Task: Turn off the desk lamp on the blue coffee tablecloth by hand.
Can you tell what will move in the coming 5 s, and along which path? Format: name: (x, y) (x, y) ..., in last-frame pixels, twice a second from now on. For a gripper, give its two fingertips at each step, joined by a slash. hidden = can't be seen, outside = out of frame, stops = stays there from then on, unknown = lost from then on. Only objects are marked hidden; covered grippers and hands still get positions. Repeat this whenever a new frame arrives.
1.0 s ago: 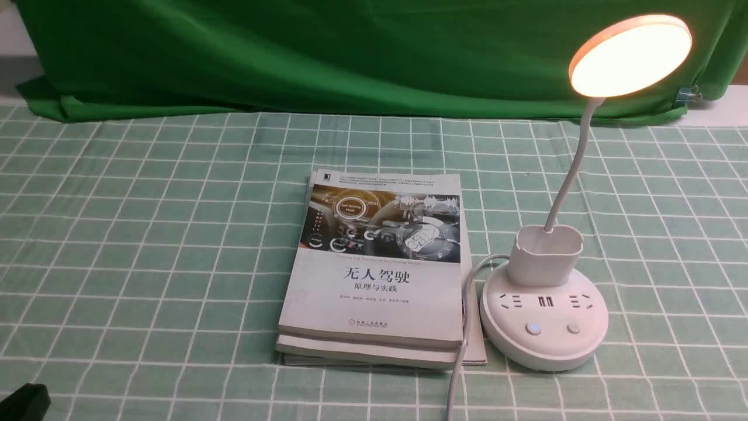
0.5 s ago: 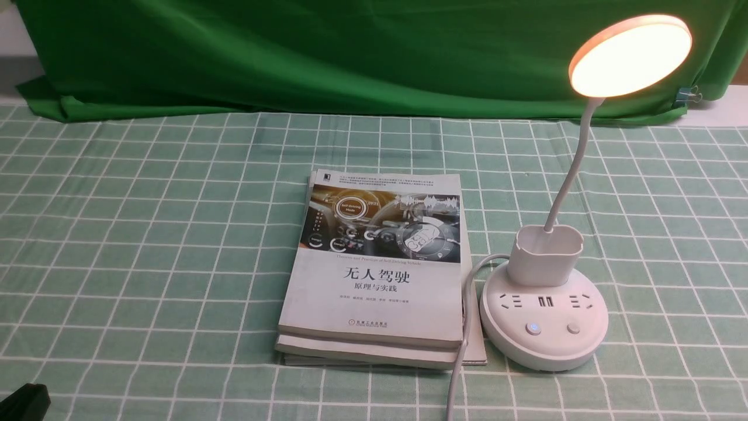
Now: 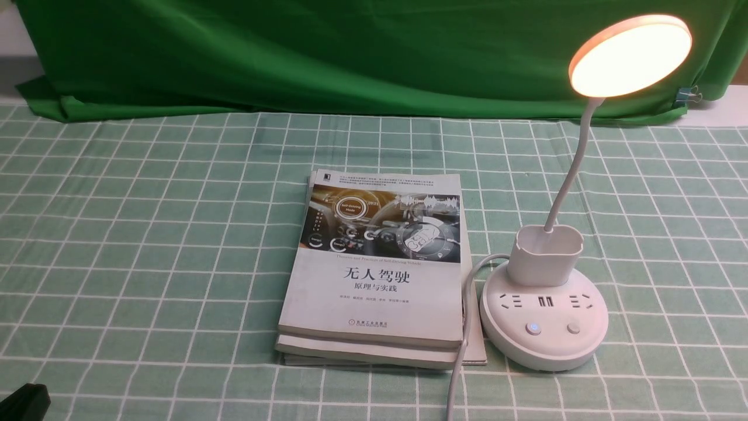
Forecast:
right gripper: outside outside outside outside outside (614, 354)/(611, 347) (561, 338)/(557, 331) (579, 332)/(576, 325) (592, 328)/(589, 321) (581, 317)/(578, 310) (577, 317)/(574, 310)

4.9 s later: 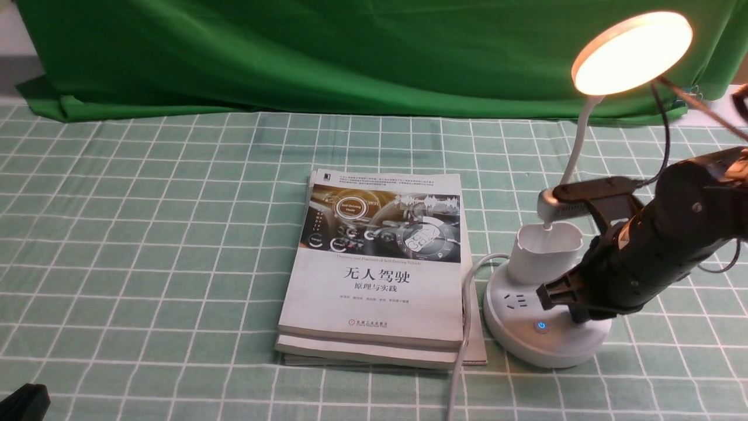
right gripper: (576, 322)/(574, 315) (579, 301)/(576, 294) (577, 327)/(574, 320) (581, 309)/(578, 302) (577, 321)/(574, 314) (636, 303)/(632, 296) outside outside outside outside outside

